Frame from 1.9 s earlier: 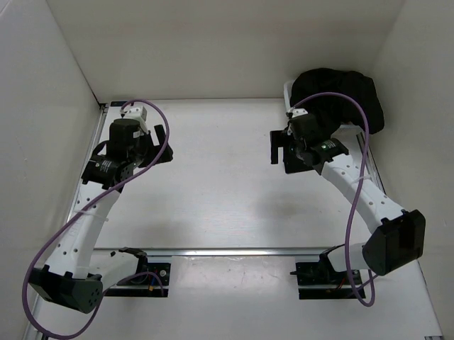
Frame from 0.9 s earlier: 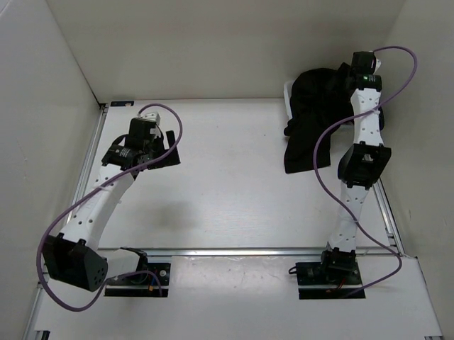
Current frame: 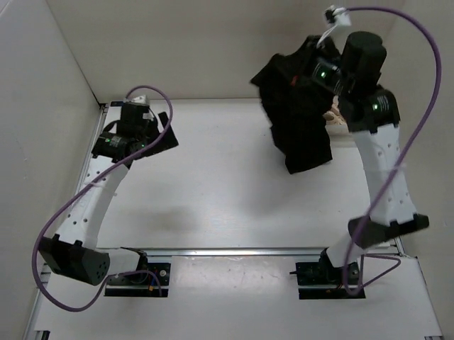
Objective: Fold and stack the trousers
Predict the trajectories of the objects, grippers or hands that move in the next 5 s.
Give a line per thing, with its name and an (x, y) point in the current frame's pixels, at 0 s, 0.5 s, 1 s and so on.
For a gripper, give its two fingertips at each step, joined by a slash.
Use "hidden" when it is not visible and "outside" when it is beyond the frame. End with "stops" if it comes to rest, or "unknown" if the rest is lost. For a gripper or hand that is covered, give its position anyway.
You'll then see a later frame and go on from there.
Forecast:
black trousers: (299, 103) (236, 183) (229, 191) (228, 191) (216, 134) (223, 143) (237, 167) (240, 171) (234, 160) (234, 127) (227, 159)
robot's left gripper: (153, 150)/(176, 142) (108, 129)/(133, 115) (155, 195)/(175, 184) (184, 202)/(188, 199) (171, 99)/(171, 99) (189, 101)/(198, 99) (179, 140)/(179, 140) (175, 198)/(193, 188) (188, 164)/(188, 164) (124, 96)/(124, 96) (139, 112)/(139, 112)
robot's right gripper: (279, 61)/(279, 61) (234, 183)/(256, 176) (268, 180)/(289, 182) (241, 206)/(247, 206) (249, 100)/(249, 100) (283, 81)/(288, 81) (313, 158)/(313, 158) (301, 191)/(317, 208) (304, 160)/(304, 160) (341, 101)/(341, 101) (337, 131)/(337, 131)

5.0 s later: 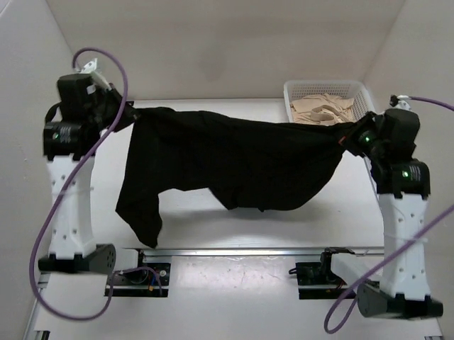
black trousers: (227, 161) (238, 125) (237, 180) (238, 181) (239, 180) (228, 125) (236, 177) (236, 180) (235, 164) (230, 145) (233, 159)
robot's left gripper: (139, 112)/(139, 112) (139, 96)/(139, 96) (150, 175)/(151, 175) (144, 183)/(162, 169) (158, 180)/(158, 180) (126, 109)/(126, 109) (127, 155)/(127, 155) (128, 162)/(145, 149) (141, 149)/(141, 149) (92, 102)/(92, 102) (104, 176)/(115, 159)
robot's right gripper: (337, 131)/(337, 131) (333, 104)/(333, 104) (331, 184)/(337, 189) (303, 182)/(319, 196) (308, 196)/(308, 196) (326, 92)/(326, 92) (324, 206)/(324, 206) (320, 191)/(320, 191) (321, 177)/(321, 177) (348, 106)/(348, 106) (329, 188)/(345, 209)

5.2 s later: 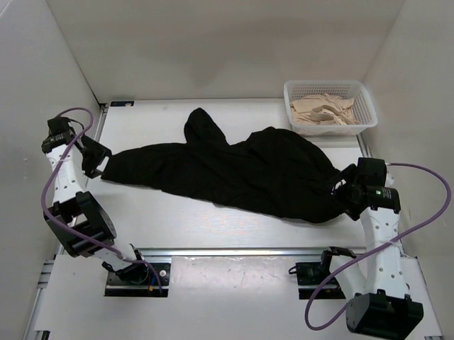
black trousers: (237, 173) (237, 173) (232, 160) (229, 152) (237, 183) (230, 200) (230, 199) (231, 197) (235, 181) (229, 192) (229, 197)
robot's left gripper: (103, 172)/(112, 158) (123, 190)/(136, 174) (128, 166)/(128, 166) (101, 125)/(101, 125) (82, 165)/(97, 145) (149, 116)/(169, 107) (182, 138)/(201, 133) (195, 133)/(195, 133) (170, 87)/(170, 87) (190, 130)/(195, 128) (135, 137)/(150, 128)
robot's right gripper: (328, 188)/(344, 208) (315, 205)/(330, 226) (323, 197)/(323, 197) (342, 147)/(342, 147) (339, 181)/(356, 203) (329, 161)/(338, 172) (322, 171)/(336, 187) (334, 169)/(334, 169) (348, 152)/(348, 152) (348, 161)/(348, 161) (344, 164)/(344, 164)

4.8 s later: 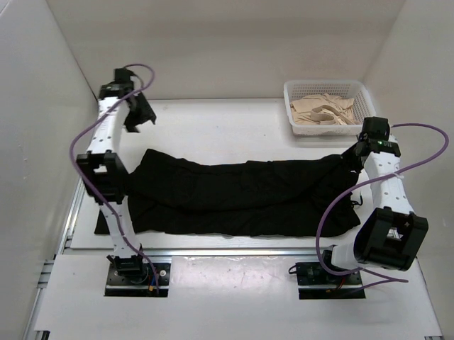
black trousers: (229, 197) (229, 197) (229, 197) (234, 188) (230, 187) (230, 181) (230, 180) (230, 179) (230, 177) (225, 165) (224, 163)
robot's left gripper: (141, 131)/(155, 124) (149, 155)/(166, 147) (153, 151)/(153, 151) (103, 119)/(103, 119) (100, 135)/(100, 135) (113, 123)/(130, 111) (112, 130)/(119, 124) (145, 199)/(148, 196) (151, 191)/(151, 191) (141, 157)/(142, 156) (113, 155)/(124, 145)
robot's right gripper: (345, 164)/(345, 164) (343, 165)/(343, 165) (343, 165)/(343, 165) (348, 162)/(348, 162) (355, 162)/(355, 162) (341, 109)/(358, 125) (331, 168)/(339, 174) (320, 193)/(326, 198) (316, 186)/(332, 203) (323, 193)/(336, 211) (320, 198)/(324, 203)

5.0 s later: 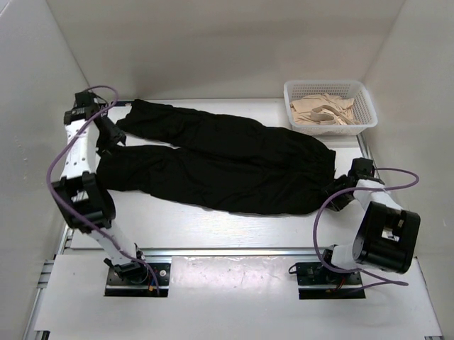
black trousers: (224, 163) (224, 162) (227, 170) (228, 169) (227, 160) (232, 165) (226, 159) (237, 155) (244, 150) stops
robot's left gripper: (113, 154)/(125, 145) (111, 176)/(121, 165) (115, 195)/(124, 183) (114, 193)/(127, 177) (116, 179)/(116, 179) (104, 165)/(104, 165) (100, 138)/(100, 138) (130, 109)/(130, 109) (144, 99)/(150, 95) (140, 101)/(142, 99) (145, 138)/(159, 126)
robot's right gripper: (320, 197)/(325, 204) (327, 198)/(327, 198) (330, 215)/(330, 215) (332, 213)/(332, 213) (341, 200)/(341, 200) (349, 195)/(349, 195) (351, 200)/(351, 200) (349, 176)/(349, 176) (352, 150)/(360, 160) (346, 174)/(359, 195) (336, 179)/(346, 199)

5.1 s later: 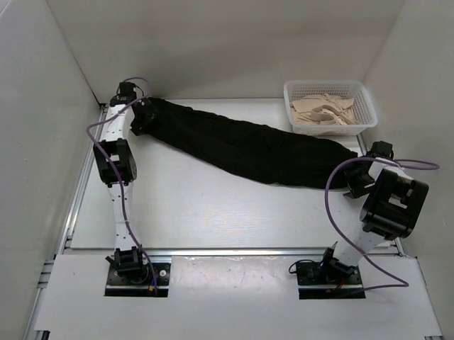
black trousers: (245, 149) (246, 145) (247, 161) (236, 189) (236, 189) (236, 189) (236, 189) (233, 187) (227, 182) stops
robot's left gripper: (147, 133)/(160, 120) (157, 127)/(157, 127) (136, 138)/(136, 138) (108, 169)/(126, 155) (129, 154)/(147, 145) (137, 154)/(137, 154) (131, 155)/(145, 149) (138, 154)/(138, 154) (127, 129)/(135, 124) (107, 162)/(123, 150) (110, 179)/(122, 166)
robot's right gripper: (336, 175)/(344, 193) (335, 169)/(335, 169) (341, 186)/(341, 186) (340, 194)/(354, 216) (335, 187)/(344, 197) (335, 180)/(346, 192) (335, 179)/(346, 191) (335, 178)/(346, 190) (335, 177)/(345, 190) (334, 175)/(345, 187) (329, 174)/(340, 186)

